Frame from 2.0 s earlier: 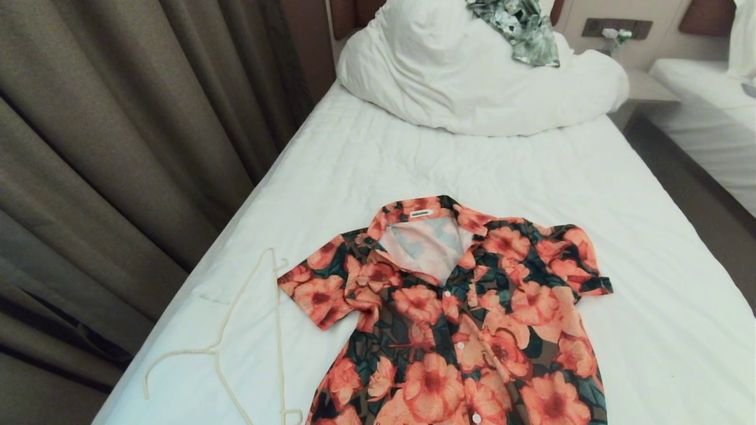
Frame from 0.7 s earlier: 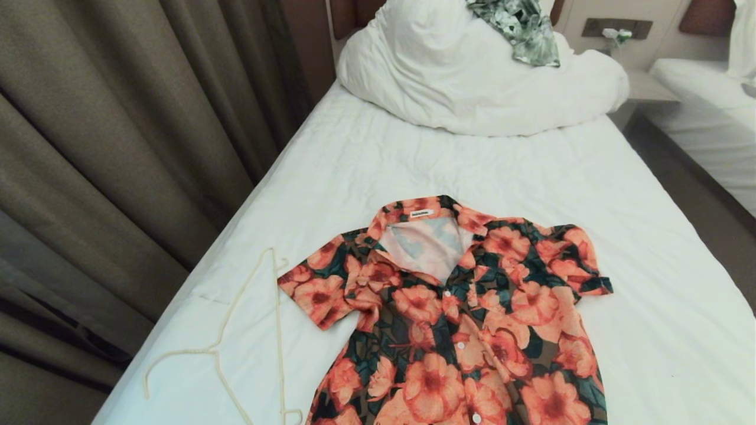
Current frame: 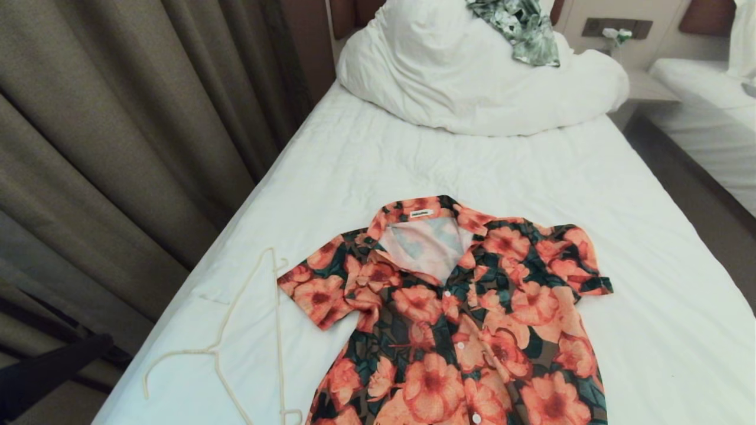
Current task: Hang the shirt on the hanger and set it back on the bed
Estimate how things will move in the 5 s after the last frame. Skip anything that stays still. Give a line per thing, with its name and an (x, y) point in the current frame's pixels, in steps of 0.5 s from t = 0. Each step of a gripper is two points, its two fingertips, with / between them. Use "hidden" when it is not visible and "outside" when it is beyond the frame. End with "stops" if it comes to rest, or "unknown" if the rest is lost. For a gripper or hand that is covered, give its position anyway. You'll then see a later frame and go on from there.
robot's left gripper: (114, 342)/(115, 342) (171, 301)/(172, 301) (162, 302)/(162, 302) (185, 312)/(185, 311) (176, 338)/(176, 337) (182, 364)/(186, 358) (181, 377)/(189, 365) (193, 383)/(206, 372) (208, 385)/(223, 377) (213, 388)/(229, 373) (212, 387)/(229, 370)

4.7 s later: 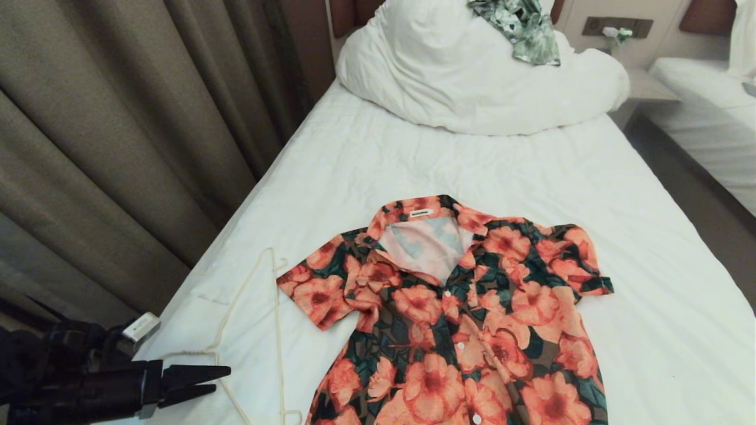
cream wire hanger: (240, 349) (240, 349) (245, 347) (254, 347) (264, 348) (267, 349) (268, 351) (269, 351) (273, 347) (293, 330) (297, 301)
robot's left gripper: (212, 391)/(228, 375) (213, 388)/(236, 373) (233, 354)/(259, 329) (240, 361)/(265, 333) (253, 364)/(280, 335) (261, 378)/(296, 353) (265, 385)/(296, 363) (271, 382)/(287, 369) (274, 380)/(287, 369) (302, 363)/(304, 362) (294, 337)/(296, 336)

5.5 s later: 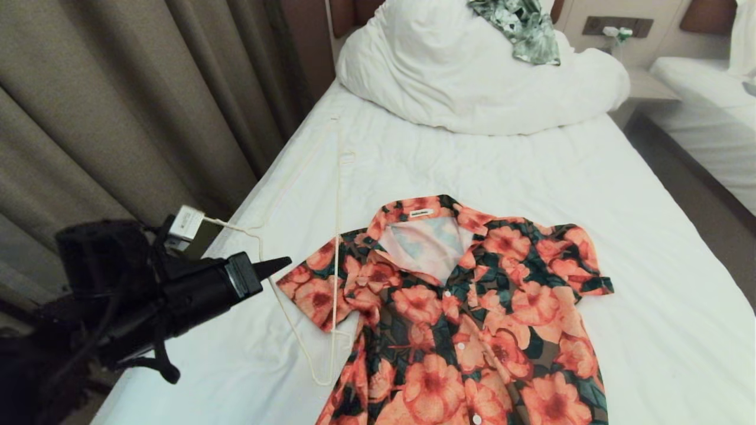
cream wire hanger: (289, 243) (279, 228) (279, 213) (274, 224) (274, 243) (283, 257) (288, 264) stops
robot's left gripper: (287, 267)/(288, 266) (269, 246)/(271, 245) (269, 227)/(271, 227) (261, 235)/(264, 235) (258, 255)/(261, 256) (273, 266)/(275, 267) stops
robot's right gripper: outside outside outside outside outside outside outside outside (623, 218)/(623, 218) (545, 224)/(545, 225) (486, 224)/(504, 233)

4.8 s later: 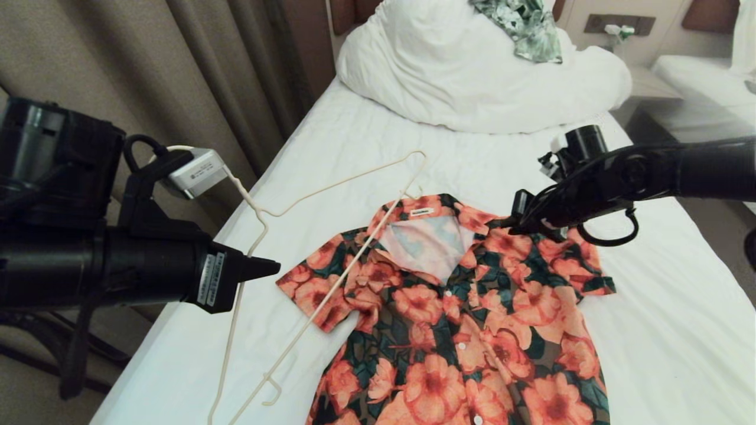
cream wire hanger: (286, 266) (286, 266) (286, 266) (291, 264) (305, 260) (320, 255) (330, 269) (348, 296) (357, 308) (382, 329) (408, 349)
orange floral shirt: (455, 328) (455, 328) (455, 328) (455, 327) (456, 325) (457, 322) (458, 316) (459, 311) (456, 312) (458, 326) (463, 334)
robot's left gripper: (272, 271)/(275, 272) (273, 270)/(275, 271) (272, 270)/(275, 271) (273, 270)/(275, 271) (278, 273)/(280, 274) (300, 270)/(302, 271) (313, 276)/(315, 277) (329, 297)/(332, 298) (338, 307)/(340, 309) (358, 330)/(361, 332) (382, 371)/(384, 374)
robot's right gripper: (503, 227)/(510, 231) (472, 221)/(499, 233) (461, 221)/(493, 234) (460, 224)/(479, 232) (469, 230)/(470, 230) (494, 210)/(495, 210) (508, 184)/(509, 185) (508, 170)/(510, 171) (487, 173)/(488, 174) (456, 191)/(458, 191) (456, 222)/(458, 222)

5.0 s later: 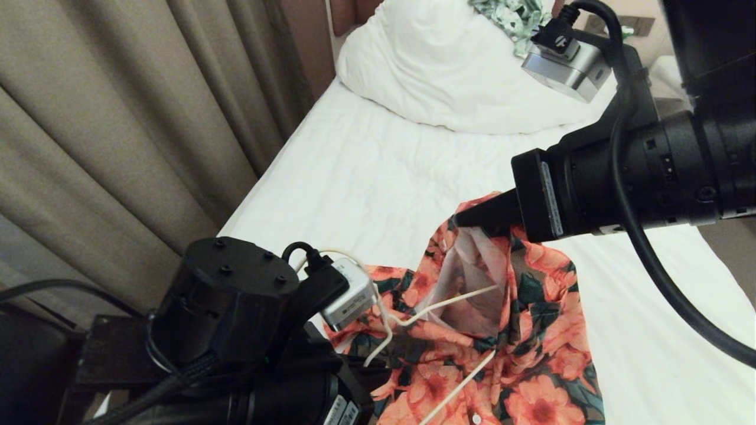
cream wire hanger: (408, 349) (415, 335) (416, 328) (429, 316) (435, 313) (431, 297) (427, 299) stops
orange floral shirt: (463, 334) (462, 343) (461, 345) (461, 339) (461, 338) (458, 334) (454, 344) (450, 355) stops
robot's left gripper: (382, 371)/(384, 374) (394, 349)/(397, 351) (397, 338)/(400, 340) (409, 318)/(412, 320) (414, 321)/(416, 322) (419, 301)/(422, 302) (414, 281)/(417, 282) (413, 280)/(416, 281) (413, 281)/(416, 282) (414, 280)/(417, 281) (420, 280)/(422, 281)
robot's right gripper: (456, 222)/(458, 222) (479, 274)/(481, 273) (511, 321)/(512, 318) (520, 352)/(520, 348) (517, 373)/(518, 369) (510, 410)/(520, 357) outside/(535, 339) (512, 424)/(545, 317) (540, 358)/(581, 285) (539, 323)/(587, 272) (515, 303)/(568, 264)

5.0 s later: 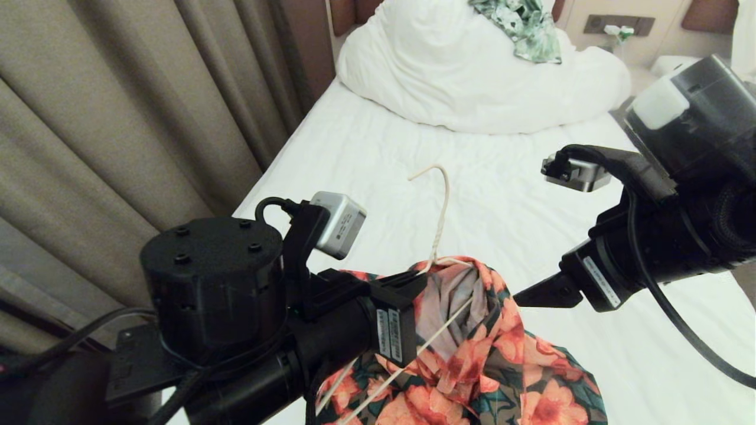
cream wire hanger: (430, 303) (430, 303) (429, 301) (427, 298) (432, 293) (437, 288) (436, 279) (422, 250) (401, 211) (386, 192) (379, 183)
orange floral shirt: (454, 355) (454, 355) (453, 355) (453, 351) (455, 342) (458, 333) (460, 319) (456, 302) (442, 296) (433, 293) (431, 288)
robot's left gripper: (420, 280)/(422, 281) (420, 281)/(423, 282) (419, 277)/(422, 278) (419, 271)/(422, 272) (418, 278)/(421, 279) (433, 268)/(436, 269) (437, 240)/(439, 240) (426, 229)/(429, 229) (397, 184)/(399, 184) (382, 161)/(384, 160) (370, 149)/(372, 148)
robot's right gripper: (515, 303)/(568, 264) (493, 309)/(545, 272) (458, 296)/(512, 266) (453, 288)/(488, 272) (479, 267)/(480, 267) (489, 243)/(490, 243) (486, 182)/(487, 181) (463, 164)/(464, 163) (444, 158)/(445, 157) (417, 179)/(418, 179) (430, 211)/(475, 188)

